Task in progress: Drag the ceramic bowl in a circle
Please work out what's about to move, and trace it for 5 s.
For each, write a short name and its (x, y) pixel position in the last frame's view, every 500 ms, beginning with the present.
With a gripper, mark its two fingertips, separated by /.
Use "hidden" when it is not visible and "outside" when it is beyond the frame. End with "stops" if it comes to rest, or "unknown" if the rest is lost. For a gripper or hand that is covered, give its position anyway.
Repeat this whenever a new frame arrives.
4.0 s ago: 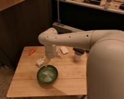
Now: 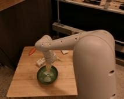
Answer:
robot's right gripper: (49, 71)/(60, 62) (50, 72)/(60, 62) (51, 71)/(62, 66) (52, 71)/(62, 68) (52, 70)/(62, 68) (52, 76)/(63, 73) (53, 86)/(65, 81) stops

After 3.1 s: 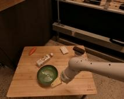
robot's right gripper: (53, 86)/(65, 82) (53, 86)/(65, 82) (53, 86)/(65, 82) (53, 86)/(65, 82) (53, 86)/(65, 82) (53, 86)/(65, 82) (48, 83)/(60, 78) (48, 80)/(59, 75) (49, 70)/(59, 68) (50, 70)/(60, 67) (51, 70)/(60, 69)

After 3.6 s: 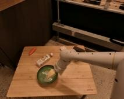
green ceramic bowl: (47, 75) (47, 75) (47, 75) (47, 75) (46, 75) (46, 75) (46, 75) (45, 75) stops
robot's right gripper: (47, 78)/(58, 74) (49, 70)/(59, 67) (51, 70)/(60, 68) (51, 70)/(59, 69) (49, 71)/(57, 69) (52, 70)/(54, 70) (52, 70)/(54, 70) (50, 70)/(55, 70) (50, 70)/(55, 70) stops

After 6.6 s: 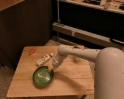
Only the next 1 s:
green ceramic bowl: (43, 76) (42, 77) (40, 78)

